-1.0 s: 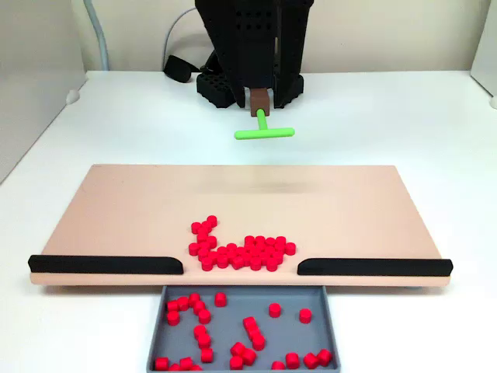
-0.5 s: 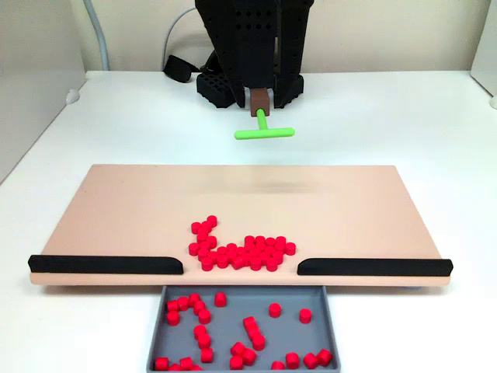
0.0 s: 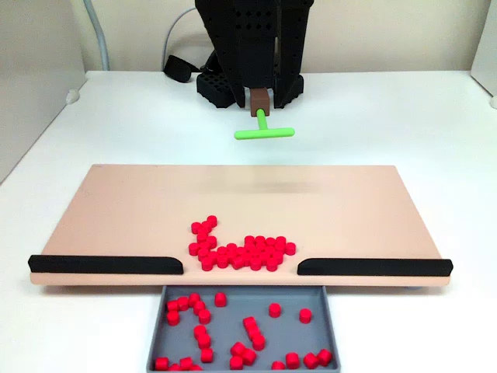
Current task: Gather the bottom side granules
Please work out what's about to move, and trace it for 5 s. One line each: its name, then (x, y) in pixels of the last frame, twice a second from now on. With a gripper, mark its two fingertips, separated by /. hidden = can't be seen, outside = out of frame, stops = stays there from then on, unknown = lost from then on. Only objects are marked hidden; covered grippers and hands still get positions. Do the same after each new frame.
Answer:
green T-shaped pusher with brown handle: (262, 117) (262, 120) (261, 123) (260, 125) (245, 140) (229, 156) (217, 169) (217, 178) (215, 186) (213, 198) (213, 208)
black robot gripper: (243, 106)/(277, 106) (243, 108)/(277, 108) (243, 110)/(277, 110) (242, 112)/(276, 112) (230, 127)/(262, 127) (217, 142)/(248, 142) (205, 155)/(236, 156) (205, 163)/(235, 165) (202, 171)/(233, 173) (199, 183)/(232, 184) (198, 192)/(232, 193)

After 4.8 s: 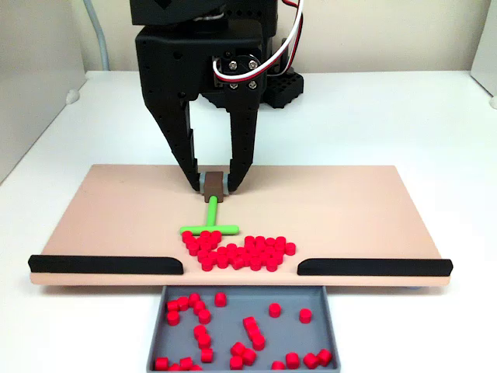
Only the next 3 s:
green T-shaped pusher with brown handle: (212, 206) (215, 211) (231, 167) (245, 126) (253, 106) stops
black robot gripper: (197, 190)/(231, 190) (200, 195)/(233, 196) (216, 151)/(249, 152) (230, 113)/(262, 113) (238, 95)/(271, 95) stops

